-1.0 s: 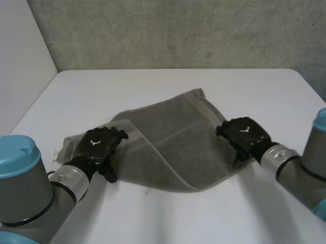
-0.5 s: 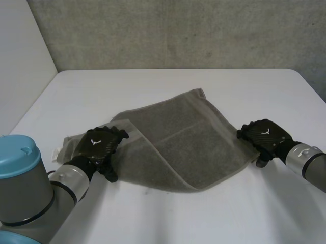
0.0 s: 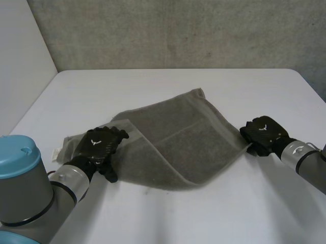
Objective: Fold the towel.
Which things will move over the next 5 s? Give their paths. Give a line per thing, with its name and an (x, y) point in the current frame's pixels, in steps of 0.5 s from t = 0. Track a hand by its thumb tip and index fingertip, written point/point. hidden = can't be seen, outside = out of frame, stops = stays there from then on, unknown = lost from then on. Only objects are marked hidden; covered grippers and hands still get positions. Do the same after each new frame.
grey towel: (164, 145) (174, 151) (176, 153) (176, 154) (175, 152) (169, 138) (164, 94) (170, 56) (176, 18) (173, 102) (182, 123)
left robot hand: (113, 180)/(127, 136) (112, 159)/(126, 113) (122, 146)/(136, 114) (132, 138)/(146, 121) (130, 136)/(142, 123) (115, 102)/(125, 92) (74, 55)/(86, 39) outside outside (99, 110)/(104, 98) (70, 140)/(79, 127)
right robot hand: (250, 151)/(242, 135) (269, 163)/(256, 150) (273, 170)/(257, 156) (273, 174)/(256, 159) (273, 174)/(256, 159) (281, 154)/(266, 139) (313, 80)/(301, 67) outside outside (246, 125)/(231, 108) (290, 138)/(273, 121)

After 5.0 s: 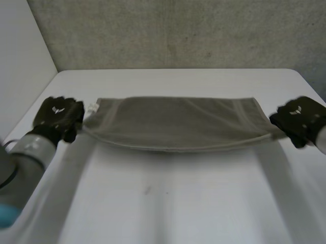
grey towel: (182, 123) (182, 128) (183, 134) (189, 138) (202, 139) (216, 141) (204, 142) (174, 142) (174, 142) (186, 146) (168, 146)
left robot hand: (70, 140)/(79, 127) (82, 134)/(91, 113) (93, 128)/(102, 99) (98, 129)/(107, 92) (93, 138)/(103, 96) (89, 146)/(99, 100) (86, 149)/(96, 100) (83, 147)/(93, 99) (85, 147)/(96, 98) (87, 147)/(98, 97) (93, 116)/(97, 61)
right robot hand: (290, 138)/(273, 121) (278, 132)/(260, 111) (266, 125)/(247, 101) (268, 124)/(250, 100) (291, 132)/(276, 111) (314, 139)/(301, 122) (252, 151)/(240, 137) (133, 165)/(122, 155) (225, 176)/(203, 139) (231, 150)/(216, 128) (138, 174)/(125, 164)

